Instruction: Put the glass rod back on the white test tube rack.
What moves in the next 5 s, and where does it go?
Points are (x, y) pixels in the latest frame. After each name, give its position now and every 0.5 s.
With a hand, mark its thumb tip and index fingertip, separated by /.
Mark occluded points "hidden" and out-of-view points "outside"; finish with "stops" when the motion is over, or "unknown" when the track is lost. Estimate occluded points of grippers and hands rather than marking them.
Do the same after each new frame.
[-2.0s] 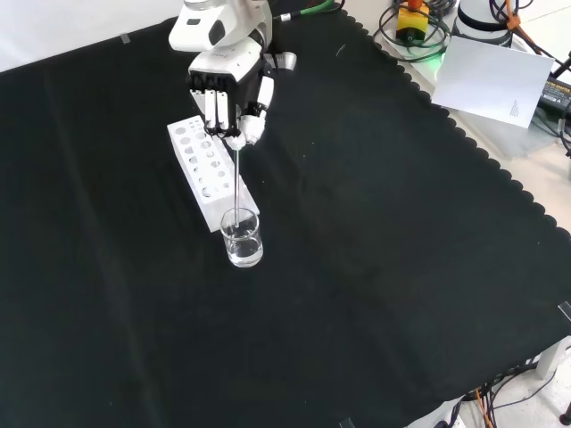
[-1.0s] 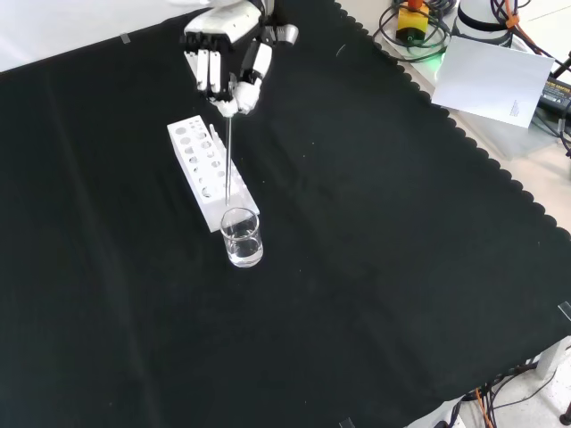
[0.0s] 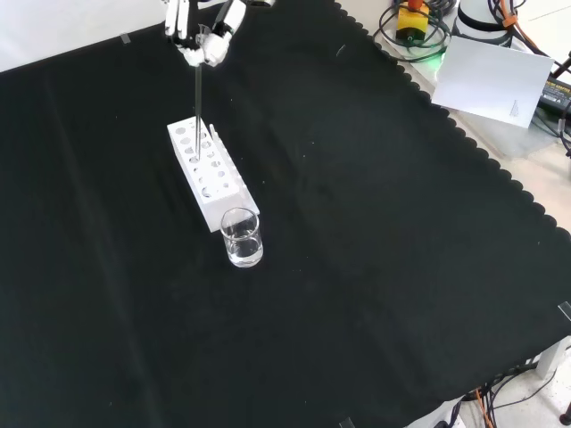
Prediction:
glass rod: (198, 93) (185, 73) (181, 58) (186, 51) (191, 47) (199, 48) (207, 54) (210, 67) (209, 73) (205, 74) (203, 76)
white five-fingered robot hand: (209, 56)/(195, 59) (196, 36)/(181, 39) (192, 21)/(177, 23) (197, 13)/(183, 14) (203, 10)/(188, 10) (211, 11)/(198, 11) (218, 19)/(205, 20) (221, 32)/(207, 33) (219, 37)/(204, 39) (214, 39)/(200, 41) (211, 42)/(197, 43)

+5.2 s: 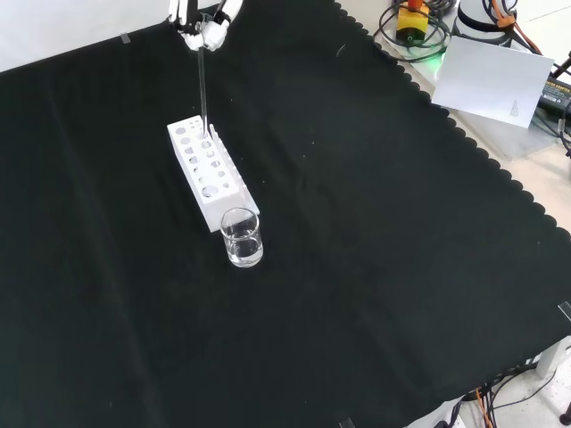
glass rod: (202, 77) (201, 78) (200, 81) (202, 86) (206, 94) (206, 107) (202, 112) (204, 121) stops
white five-fingered robot hand: (210, 43)/(195, 44) (209, 43)/(194, 45) (208, 47)/(193, 48) (209, 51)/(195, 53) (213, 59)/(200, 62) (213, 74)/(199, 77) (208, 80)/(195, 83) (208, 90)/(194, 94) (208, 93)/(196, 97) (210, 92)/(196, 96) (209, 87)/(194, 90)

